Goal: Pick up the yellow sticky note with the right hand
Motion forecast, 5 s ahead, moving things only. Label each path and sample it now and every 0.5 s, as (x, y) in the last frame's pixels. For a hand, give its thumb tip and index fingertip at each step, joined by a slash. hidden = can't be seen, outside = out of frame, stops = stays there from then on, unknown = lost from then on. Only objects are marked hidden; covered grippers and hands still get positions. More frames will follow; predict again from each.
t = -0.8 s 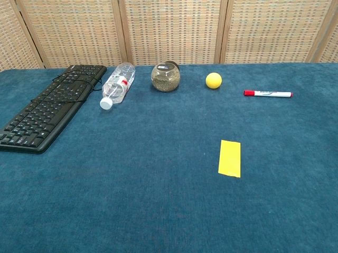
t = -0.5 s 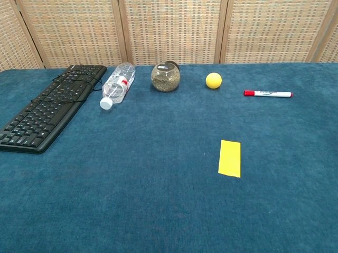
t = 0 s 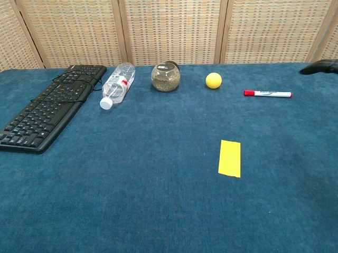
right robot hand: (337, 121)/(300, 72) (275, 150)/(235, 101) (231, 170)/(193, 123) (224, 177)/(191, 135) (228, 181)/(196, 140) (234, 159)/(203, 116) (237, 170)/(214, 140) (234, 178)/(215, 154) (232, 171)/(219, 154) (230, 168)/(226, 162) (230, 169)/(230, 166)

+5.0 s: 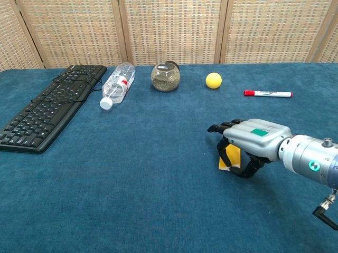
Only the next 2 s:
yellow sticky note: (230, 156) (233, 139) (232, 125) (208, 121) (178, 126)
right robot hand: (230, 169)/(230, 166) (238, 135)/(237, 132) (239, 109)/(239, 107) (218, 105)/(218, 102) (193, 111)/(193, 108)

